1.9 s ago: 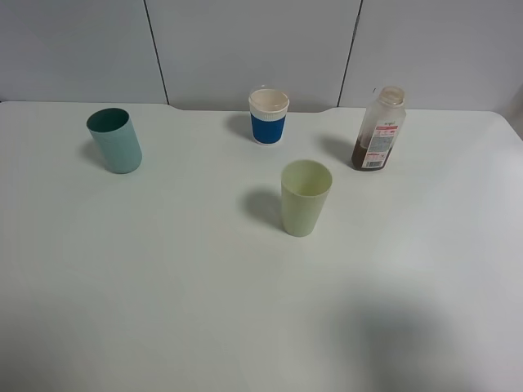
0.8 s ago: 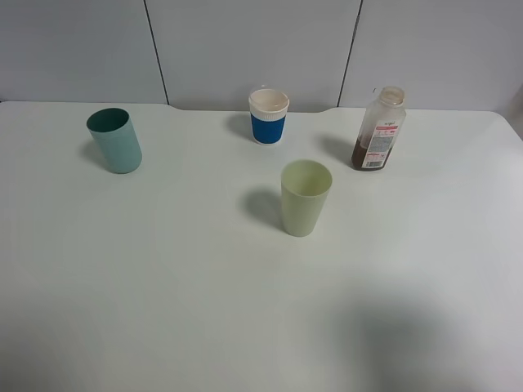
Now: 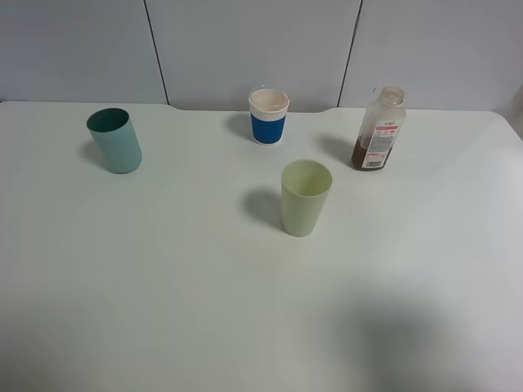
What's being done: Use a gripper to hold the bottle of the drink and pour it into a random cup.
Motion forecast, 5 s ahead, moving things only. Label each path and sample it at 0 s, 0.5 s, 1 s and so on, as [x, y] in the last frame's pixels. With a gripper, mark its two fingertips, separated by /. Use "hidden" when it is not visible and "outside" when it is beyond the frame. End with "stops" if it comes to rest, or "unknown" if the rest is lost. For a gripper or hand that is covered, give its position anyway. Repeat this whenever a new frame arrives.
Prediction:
black robot gripper: outside outside outside outside outside outside outside outside [499, 118]/[497, 105] [483, 136]/[478, 125] [484, 134]/[480, 124]

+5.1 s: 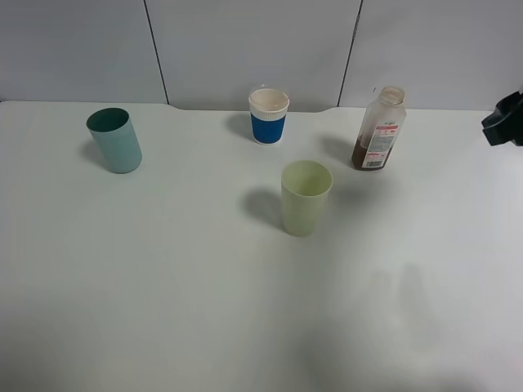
black robot gripper: [484, 131]/[481, 122] [507, 102]/[504, 87] [462, 113]/[460, 100] [435, 136]/[434, 125] [432, 145]/[431, 134] [437, 144]/[435, 134] [433, 141]/[431, 132] [436, 157]/[433, 148] [437, 160]/[432, 152] [410, 155]/[406, 147] [400, 163]/[413, 128]

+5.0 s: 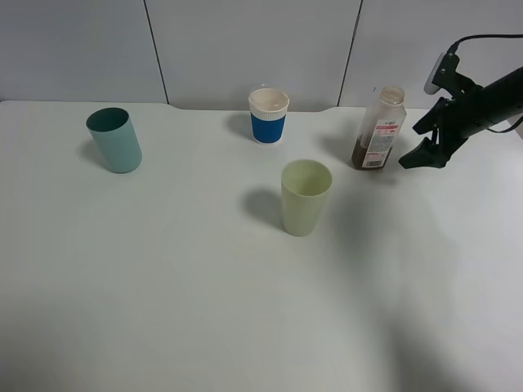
clear bottle of brown drink: [379, 130] [379, 130] [378, 129] [375, 129] [372, 128] [368, 126] [365, 119] [365, 99] [361, 95] [346, 97] [331, 92]
black robot gripper: [400, 163]/[413, 128] [381, 159]/[394, 125] [365, 158]/[382, 123] [361, 156]/[377, 124] [359, 152]/[373, 124] [357, 146]/[370, 122] [357, 136]/[368, 114] [358, 120]/[368, 96] [357, 117]/[366, 88] [343, 117]/[354, 87] [331, 110]/[342, 81]

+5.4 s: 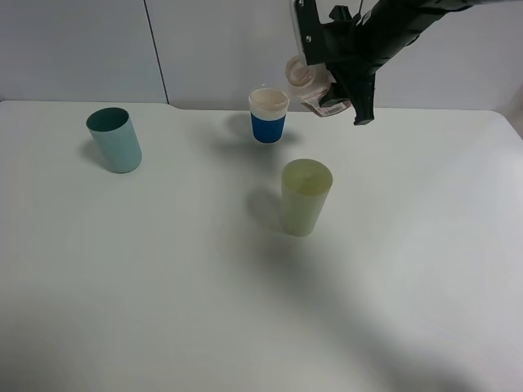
clear bottle of brown drink: [319, 88] [318, 88] [313, 86] [307, 83] [303, 83] [301, 86] [293, 88] [281, 99] [266, 88] [281, 88] [299, 96]
black robot gripper: [320, 104]/[331, 76] [322, 102]/[323, 73] [319, 101]/[315, 69] [312, 99]/[308, 66] [306, 100]/[304, 66] [304, 100]/[306, 68] [296, 102]/[301, 72] [283, 115]/[289, 83] [267, 107]/[272, 74] [279, 109]/[281, 73] [299, 115]/[301, 80]

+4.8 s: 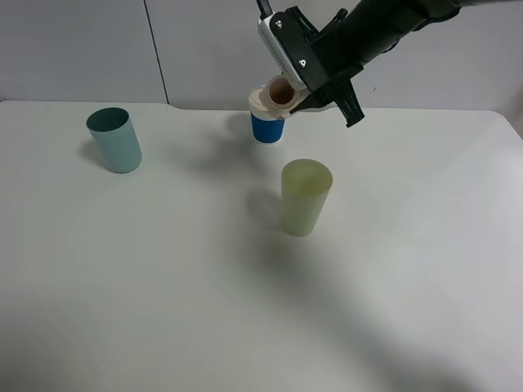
clear bottle of brown drink: [293, 90] [309, 103] [320, 85] [311, 50] [304, 35] [303, 24] [283, 23] [252, 34] [261, 31] [284, 63] [301, 100]
black robot gripper: [290, 112]/[290, 74] [312, 120]/[316, 87] [323, 107]/[336, 81] [295, 76]/[321, 58] [277, 54]/[309, 44] [273, 46]/[305, 34] [258, 42]/[286, 35] [239, 43]/[261, 43] [251, 49]/[266, 33] [279, 83]/[287, 55] [295, 120]/[302, 90]

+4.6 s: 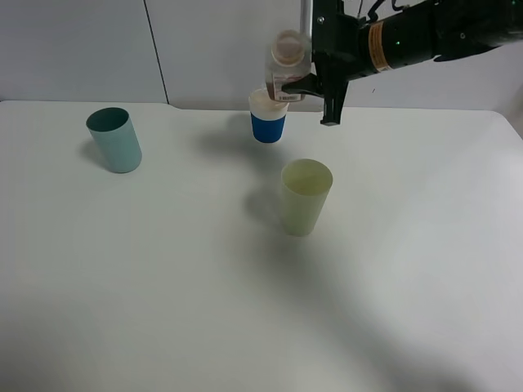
clear bottle of brown drink: [288, 68] [303, 104] [316, 107] [326, 96] [330, 96] [331, 98] [322, 99] [312, 100] stops
black robot gripper: [283, 88]/[290, 59] [296, 124]/[304, 94] [309, 128]/[316, 97] [322, 115]/[325, 83] [329, 113]/[328, 81] [332, 113]/[327, 81] [328, 114]/[319, 81] [319, 112]/[309, 80] [316, 110]/[306, 79] [313, 109]/[303, 78] [316, 108]/[308, 77]

